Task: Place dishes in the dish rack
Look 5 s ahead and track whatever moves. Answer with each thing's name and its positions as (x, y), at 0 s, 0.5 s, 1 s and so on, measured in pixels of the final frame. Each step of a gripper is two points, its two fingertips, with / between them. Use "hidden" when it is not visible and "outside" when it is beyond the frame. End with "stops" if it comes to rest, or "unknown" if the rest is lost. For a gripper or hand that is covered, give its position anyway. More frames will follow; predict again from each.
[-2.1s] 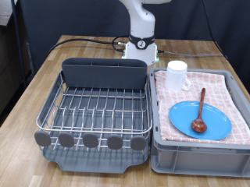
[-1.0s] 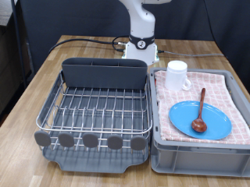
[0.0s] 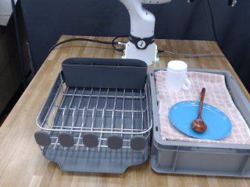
brown wooden spoon: (200, 112) (200, 112) (200, 112) (200, 112) (200, 112) (200, 112) (200, 112) (200, 112) (200, 112) (199, 108) (195, 99)
gripper: (192, 2)/(226, 5) (196, 28)/(229, 31) (190, 58)/(220, 63) (191, 61)/(220, 67) (198, 74)/(227, 81) (199, 89)/(227, 95) (191, 99)/(217, 107) (186, 103)/(212, 112) (188, 105)/(206, 111) (196, 107)/(199, 108) (196, 98)/(199, 99)

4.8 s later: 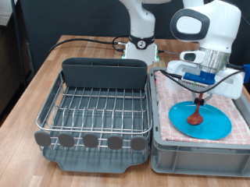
brown wooden spoon: (198, 106) (190, 88) (180, 70) (167, 61) (150, 52) (136, 45) (132, 45) (126, 47) (123, 49) (124, 51) (122, 58)
gripper: (197, 104)/(200, 104) (191, 86)/(194, 87) (184, 66)/(186, 67) (177, 59)/(179, 60) (155, 51)/(155, 53) (139, 44)/(139, 45) (136, 45)/(136, 46) (130, 47)/(130, 49) (127, 48)/(127, 49) (129, 49)/(129, 50) (127, 56)/(127, 57)

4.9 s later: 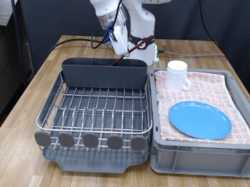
brown wooden spoon: (123, 56) (118, 63) (113, 68) stops
gripper: (128, 55)/(128, 56) (123, 61)/(123, 62) (121, 59)/(120, 64) (122, 46)/(121, 57) (128, 35)/(131, 44) (140, 28)/(150, 37) (160, 29)/(179, 38) (169, 32)/(191, 40) (180, 38)/(206, 47) (190, 55)/(217, 61) (185, 78)/(210, 79)

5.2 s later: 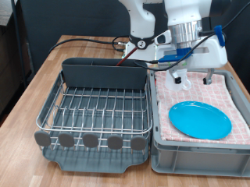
blue plate: (200, 120) (200, 120) (200, 120) (200, 120) (202, 121) (205, 122) (213, 121) (213, 122) (204, 110) (184, 85) (162, 62)
gripper: (180, 83)/(205, 84) (173, 90)/(197, 90) (171, 94)/(194, 95) (171, 101)/(194, 101) (172, 106)/(196, 107) (177, 108)/(195, 108) (184, 108)/(192, 108) (187, 108)/(188, 108) (181, 91)/(182, 91) (167, 62)/(168, 63) (145, 36)/(146, 36)

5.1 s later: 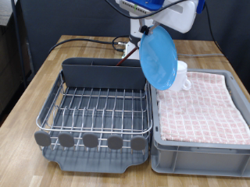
blue plate: (158, 58) (138, 57) (108, 58) (92, 56) (88, 60) (80, 67) (72, 74) (72, 81) (73, 87) (74, 92) (74, 96)
gripper: (143, 33)/(144, 34) (127, 32)/(128, 32) (92, 35)/(93, 35) (78, 32)/(79, 33) (76, 35)/(77, 36) (66, 42)/(67, 42) (62, 52)/(63, 52) (61, 58)/(61, 58) (63, 67)/(64, 67) (65, 73)/(66, 74) (67, 75)/(68, 76)

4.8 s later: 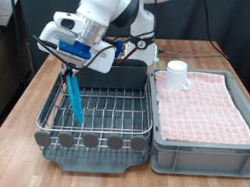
blue plate: (75, 95) (73, 99) (71, 100) stops
gripper: (67, 75)/(67, 75) (68, 76)/(74, 78) (64, 74)/(91, 79) (64, 52)/(95, 57) (67, 30)/(98, 34) (96, 37)/(125, 36) (135, 38)/(161, 34) (166, 36)/(187, 29) (173, 35)/(193, 30) (190, 34)/(210, 30) (187, 44)/(206, 38)

